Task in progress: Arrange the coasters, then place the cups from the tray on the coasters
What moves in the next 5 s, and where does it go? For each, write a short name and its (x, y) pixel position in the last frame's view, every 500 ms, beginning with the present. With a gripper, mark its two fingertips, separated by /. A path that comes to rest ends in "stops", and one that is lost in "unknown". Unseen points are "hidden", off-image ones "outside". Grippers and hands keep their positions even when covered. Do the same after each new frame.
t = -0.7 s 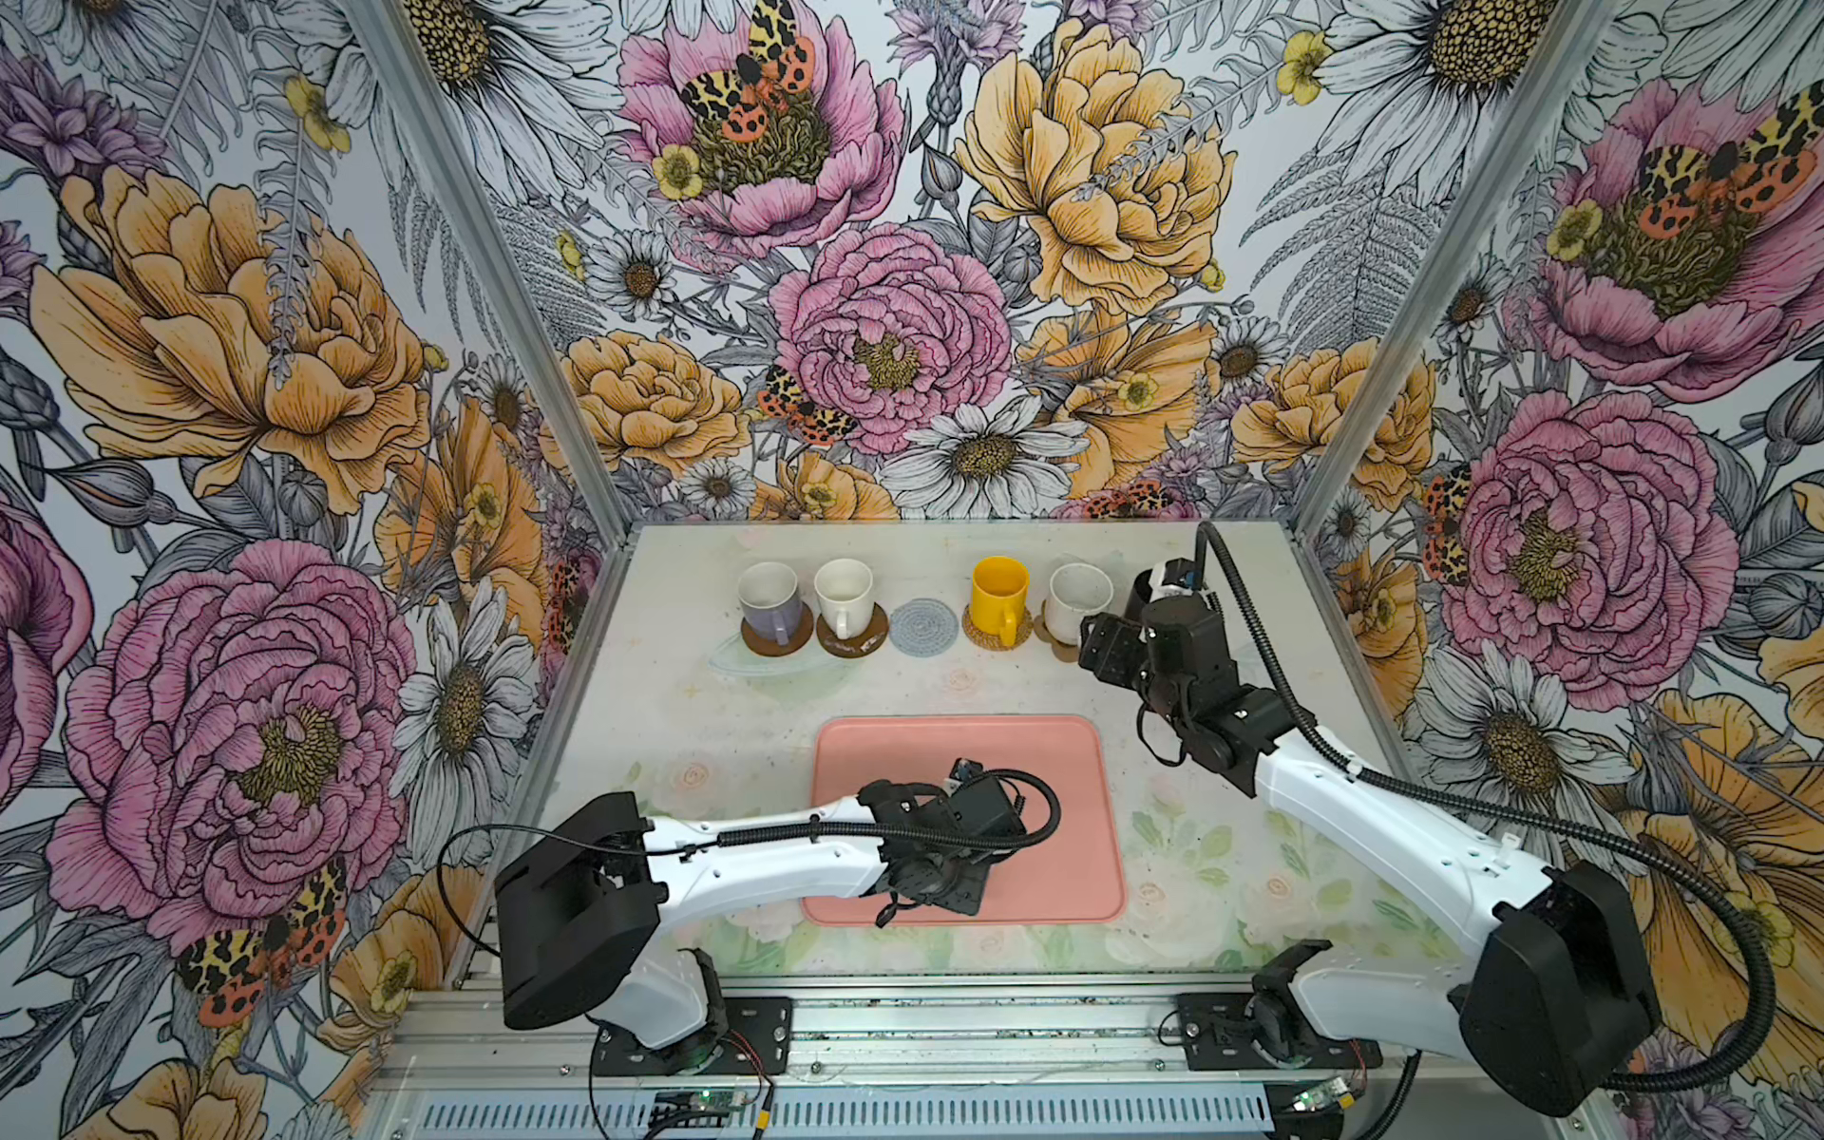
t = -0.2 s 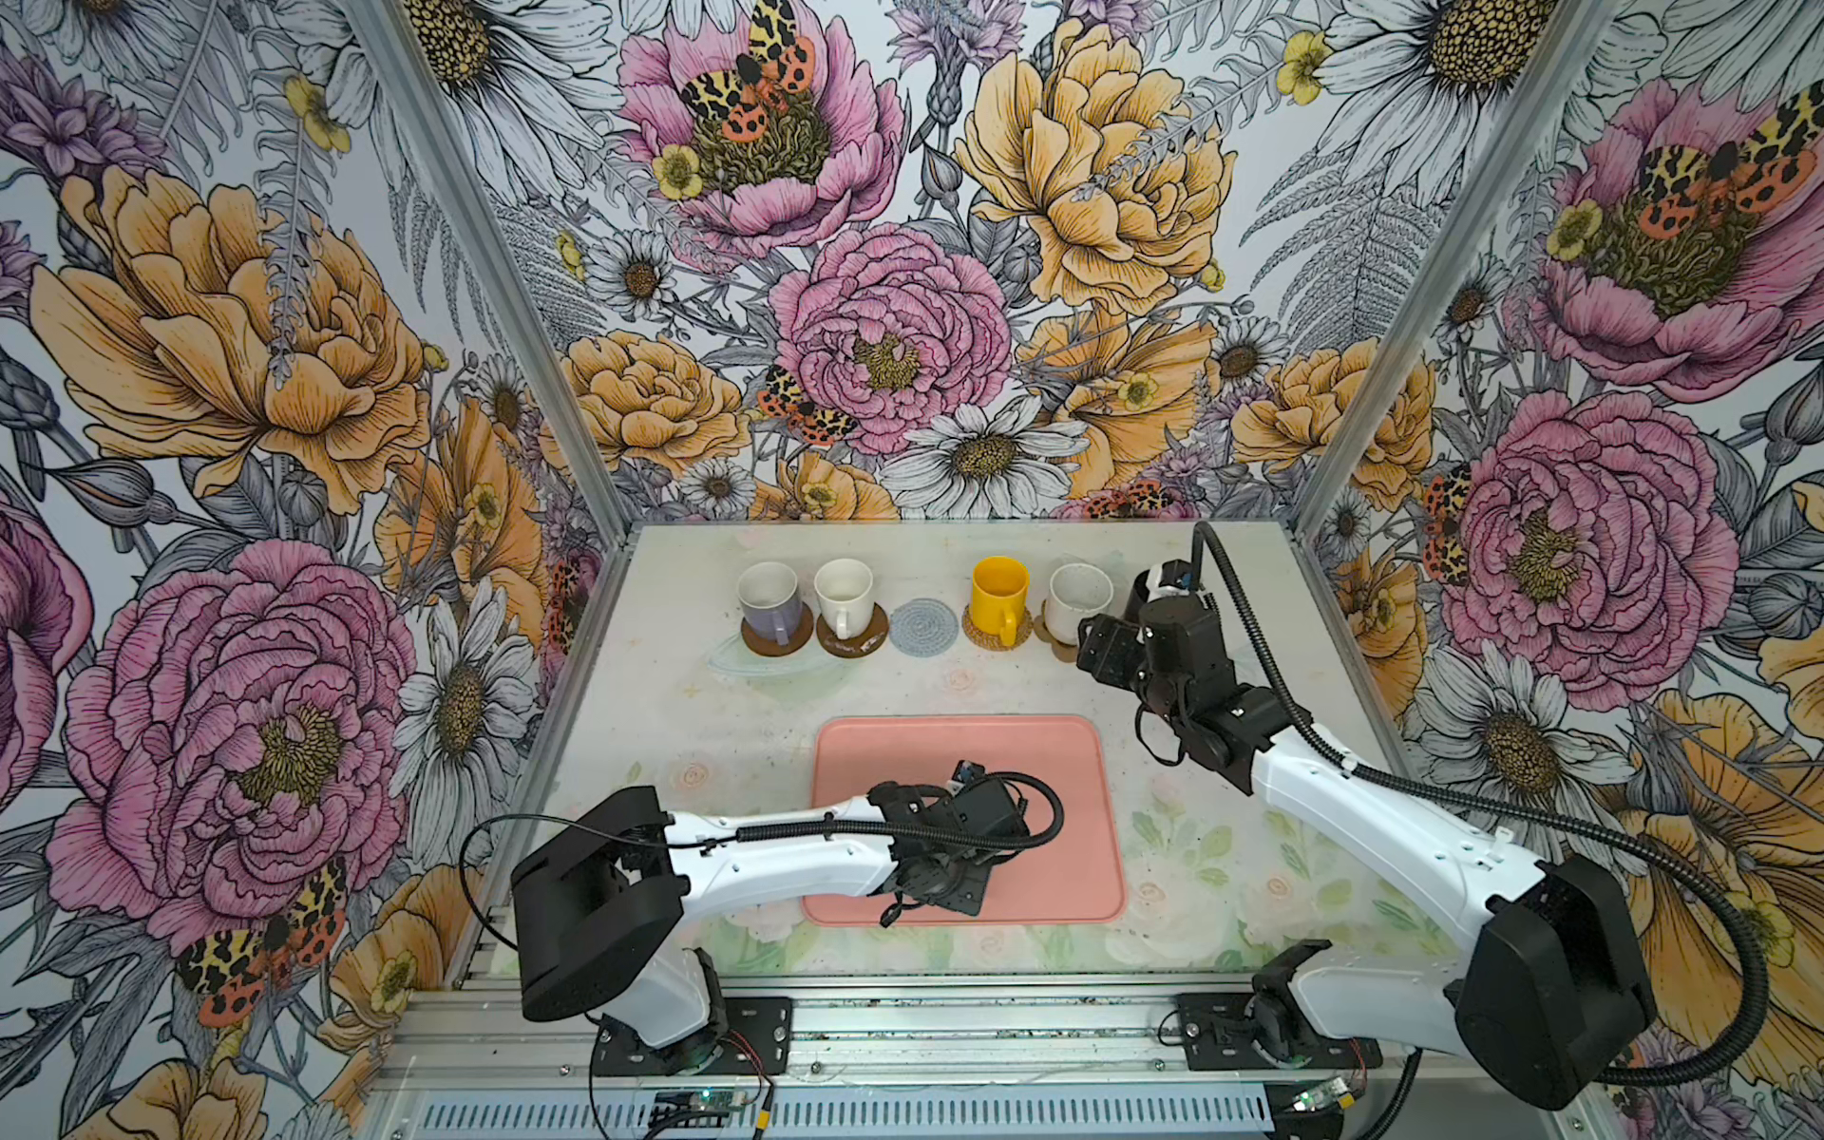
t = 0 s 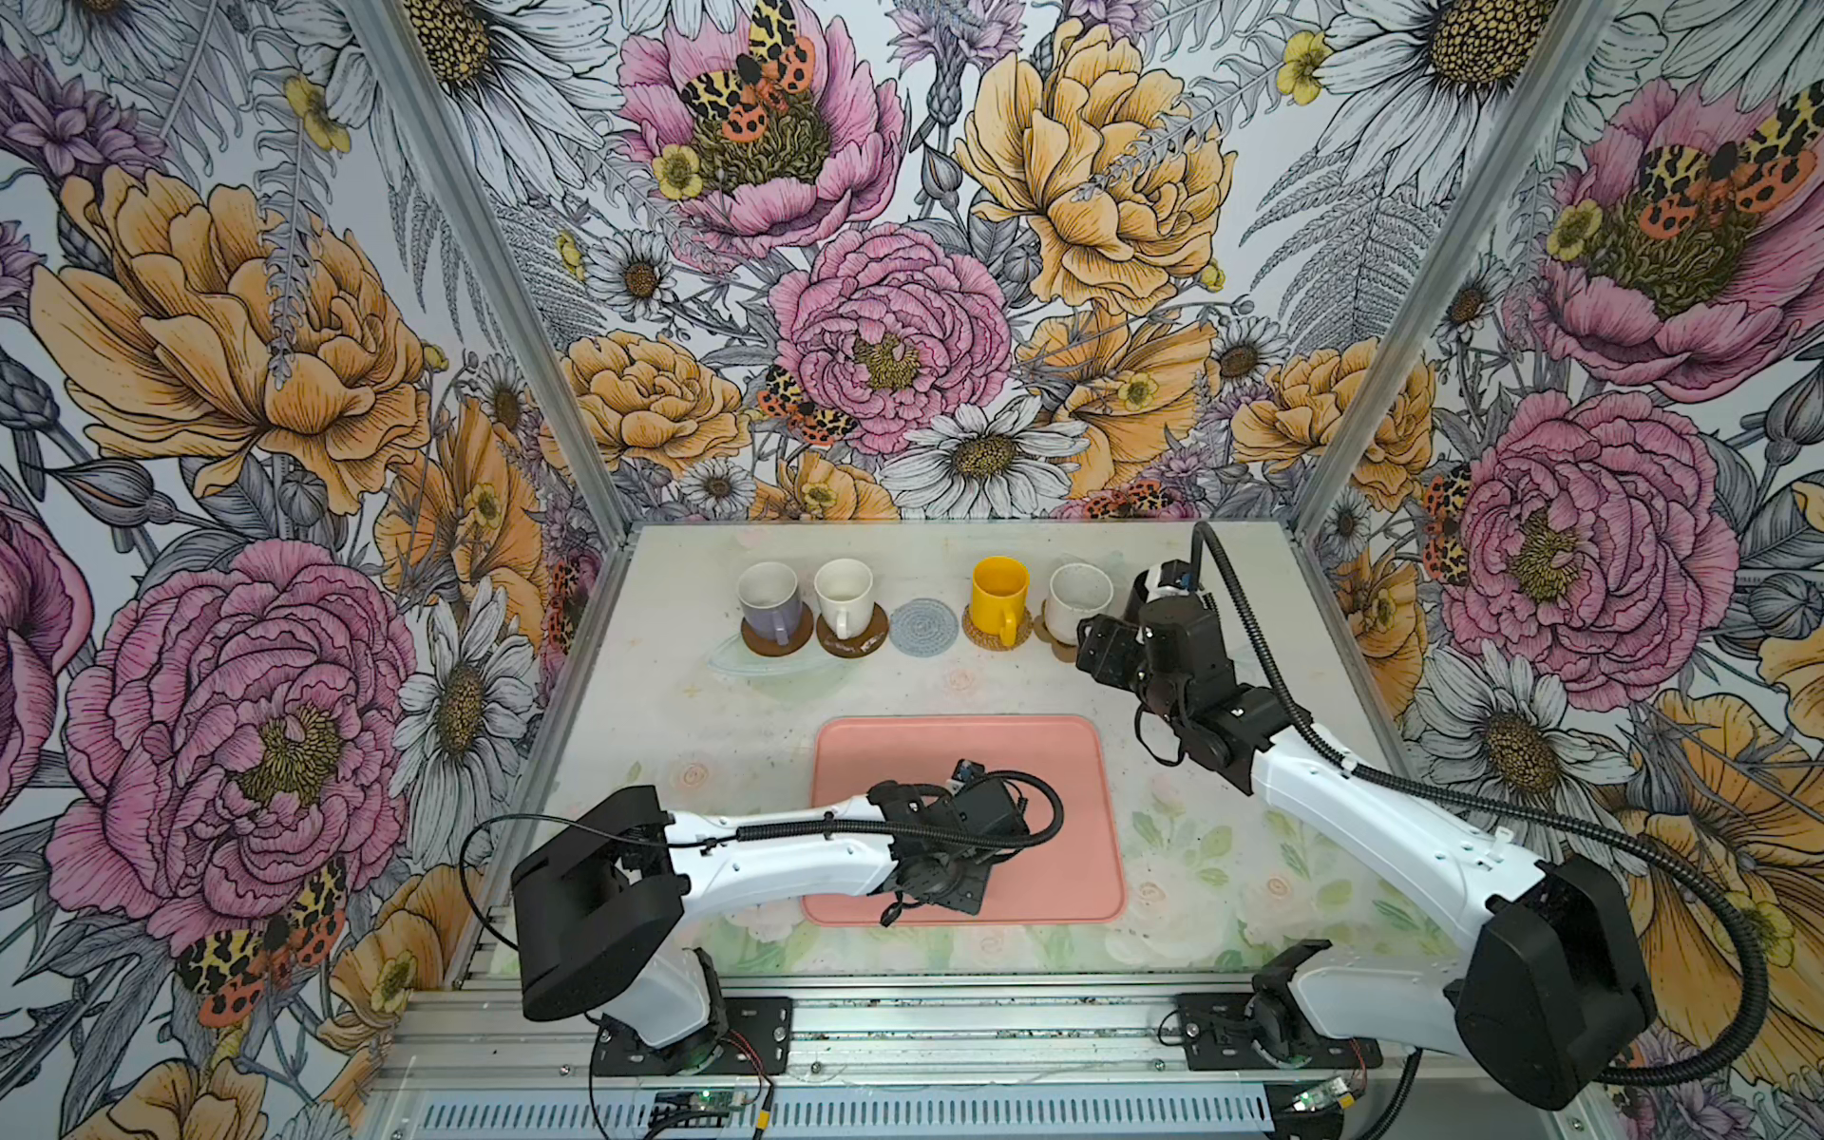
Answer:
left gripper: (1000, 809)/(995, 835) (979, 788)/(977, 814) (949, 728)/(956, 752) (924, 632)/(942, 651) (928, 589)/(946, 606) (930, 585)/(947, 602) (926, 588)/(944, 605) (923, 590)/(940, 607) (923, 590)/(940, 607) (921, 588)/(942, 609) (913, 566)/(940, 589)

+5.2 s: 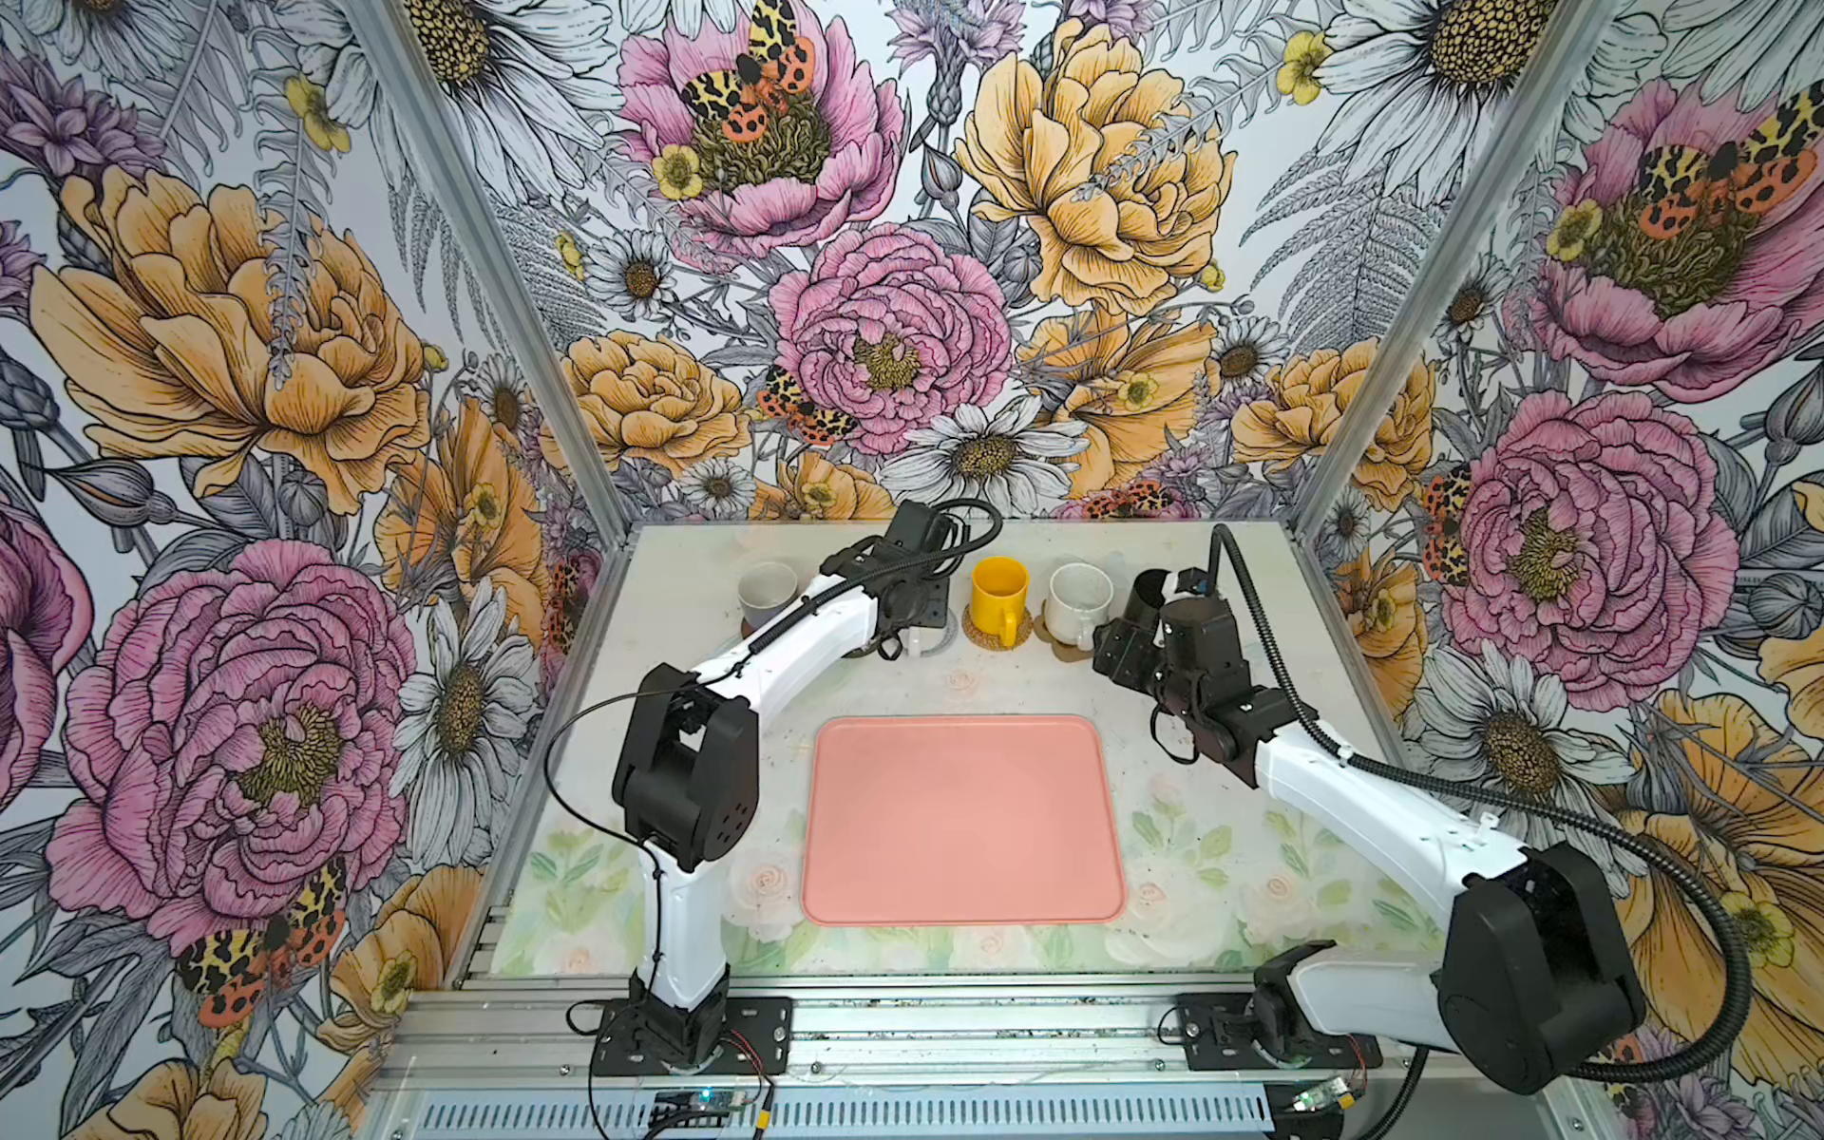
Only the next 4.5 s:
left gripper: (909, 556)/(938, 579) (850, 559)/(894, 576) (741, 596)/(807, 604) (695, 650)/(782, 651) (671, 685)/(771, 675) (663, 695)/(760, 683) (653, 687)/(747, 673) (675, 671)/(761, 663) stops
right gripper: (1106, 627)/(1166, 596) (1106, 628)/(1171, 601) (1114, 633)/(1186, 616) (1162, 667)/(1244, 657) (1187, 682)/(1272, 679) (1186, 676)/(1271, 673) (1180, 670)/(1263, 664) (1188, 657)/(1267, 656) (1200, 658)/(1282, 667) (1200, 658)/(1282, 667)

